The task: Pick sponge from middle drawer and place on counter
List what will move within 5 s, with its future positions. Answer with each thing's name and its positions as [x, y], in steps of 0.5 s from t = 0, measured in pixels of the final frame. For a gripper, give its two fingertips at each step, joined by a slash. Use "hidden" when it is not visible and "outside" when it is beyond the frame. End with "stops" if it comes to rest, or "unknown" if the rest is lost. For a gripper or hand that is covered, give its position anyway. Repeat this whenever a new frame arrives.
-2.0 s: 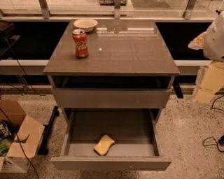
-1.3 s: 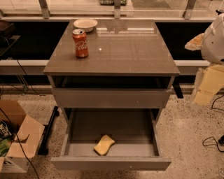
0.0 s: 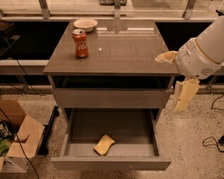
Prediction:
robot gripper with yellow fingers: [155, 59]/[176, 113] [143, 74]/[163, 123] [129, 87]/[149, 131] [120, 96]/[140, 138] [117, 101]/[135, 141] [114, 106]/[131, 145] [109, 108]/[125, 145] [106, 109]/[123, 145] [101, 112]/[119, 145] [96, 115]/[116, 145] [96, 119]/[115, 147]

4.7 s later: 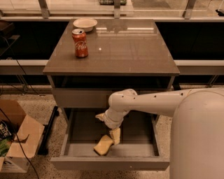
yellow sponge: [104, 145] [104, 145] [104, 145] [104, 145] [104, 145] [102, 143] [100, 141] [103, 137] [110, 132] [119, 123] [123, 108]
robot gripper with yellow fingers: [96, 116]/[116, 144] [96, 120]/[114, 148] [97, 122]/[114, 151] [98, 125]/[114, 153] [96, 129]/[112, 155] [96, 133]/[108, 152] [97, 137]/[104, 149] [100, 133]/[106, 146] [107, 128]/[112, 142] [116, 117]/[122, 134] [119, 101]/[127, 119]

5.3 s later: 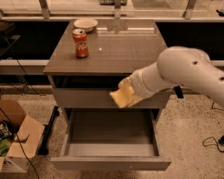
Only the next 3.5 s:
yellow sponge: [124, 95] [119, 76] [118, 68] [118, 58] [117, 49] [119, 48] [119, 49] [119, 54]
robot gripper with yellow fingers: [119, 88]/[128, 107] [113, 68]/[124, 87] [112, 60]/[124, 79] [114, 50]/[123, 69] [114, 41]/[121, 59] [116, 40]/[121, 59] [117, 41]/[121, 60] [114, 33]/[122, 60]

